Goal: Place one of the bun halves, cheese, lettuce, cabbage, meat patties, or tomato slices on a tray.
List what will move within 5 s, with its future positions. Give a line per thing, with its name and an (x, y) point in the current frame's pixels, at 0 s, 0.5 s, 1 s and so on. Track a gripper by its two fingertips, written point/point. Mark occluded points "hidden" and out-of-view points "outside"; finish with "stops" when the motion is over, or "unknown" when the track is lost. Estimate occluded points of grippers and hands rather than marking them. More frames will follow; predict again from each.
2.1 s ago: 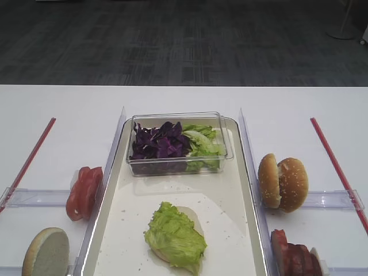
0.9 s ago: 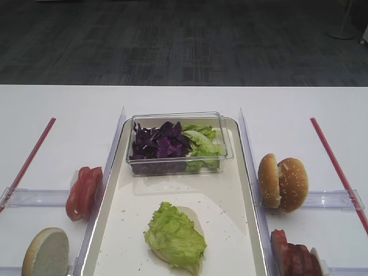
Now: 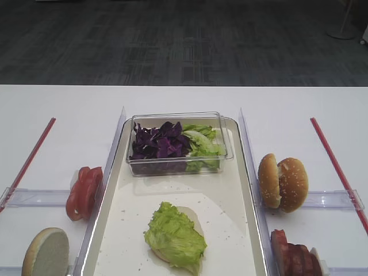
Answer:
robot's left gripper: outside outside outside/(8, 111) outside/(38, 152) (4, 147)/(43, 147) (8, 147)/(47, 145) (43, 154)/(81, 155) (70, 167)/(109, 171) (74, 174)/(113, 178) (77, 176)/(113, 178) (81, 179)/(109, 180)

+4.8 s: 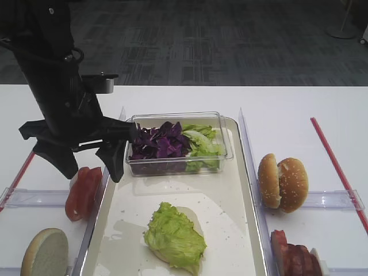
robot's left gripper: (79, 176)/(112, 178) (82, 182)/(108, 184) (83, 181)/(108, 183) (86, 183)/(111, 185) (84, 191)/(107, 194) (85, 195)/(104, 197) (91, 182)/(107, 184) (91, 183)/(107, 184) (90, 190)/(103, 192) (91, 190)/(97, 191) (91, 190)/(96, 191)

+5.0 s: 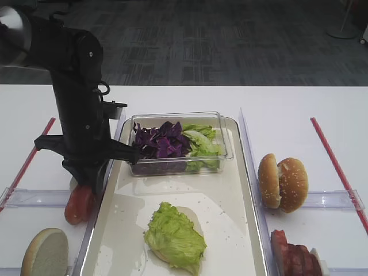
red tomato slices: (83, 197) (83, 197) (85, 190) (90, 169) (98, 163) (122, 177) (148, 201) (166, 217) (175, 207) (180, 197) (176, 204)
robot's left gripper: (91, 190)/(96, 191) (91, 190)/(96, 191) (92, 178)/(97, 179) (92, 161)/(97, 162) (95, 154)/(100, 154) (124, 169)/(129, 171) (159, 200)/(164, 203) (172, 214)/(177, 217) (178, 204)/(183, 207) (183, 198)/(187, 200) (179, 196)/(183, 197)

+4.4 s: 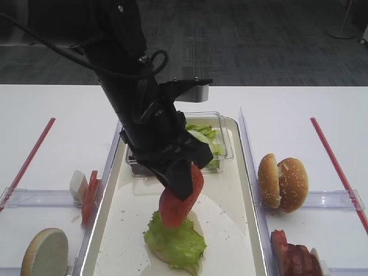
red tomato slices: (181, 197) (177, 203) (173, 209) (171, 215) (176, 218) (179, 222) (178, 226) (177, 226) (178, 226) stops
robot's left gripper: (182, 195)/(186, 197) (180, 199)/(184, 200) (181, 190)/(184, 191) (175, 212)/(178, 213) (181, 211)/(184, 212) (185, 221)/(188, 222) (175, 224)/(179, 226) (183, 223)/(186, 224) (184, 223)/(187, 224) (182, 223)/(185, 224) (180, 222)/(187, 225)

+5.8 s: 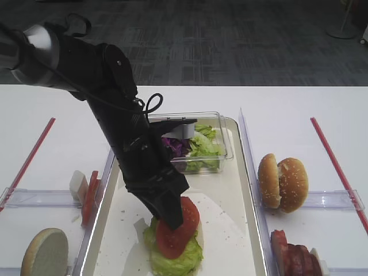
robot's left gripper: (168, 223)/(178, 228) (161, 223)/(170, 229) (154, 202)/(163, 208) (140, 195)/(149, 202) (125, 178)/(134, 185) (117, 171)/(127, 179) (106, 142)/(117, 149) (60, 129)/(72, 133) (38, 126)/(51, 128) (30, 103)/(43, 105) outside/(0, 59)

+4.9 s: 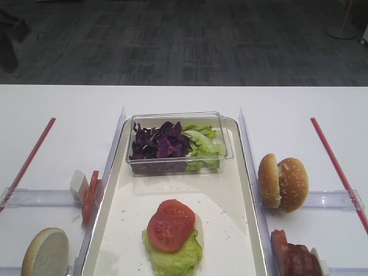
robot's left gripper: outside/(10, 67) outside outside stops

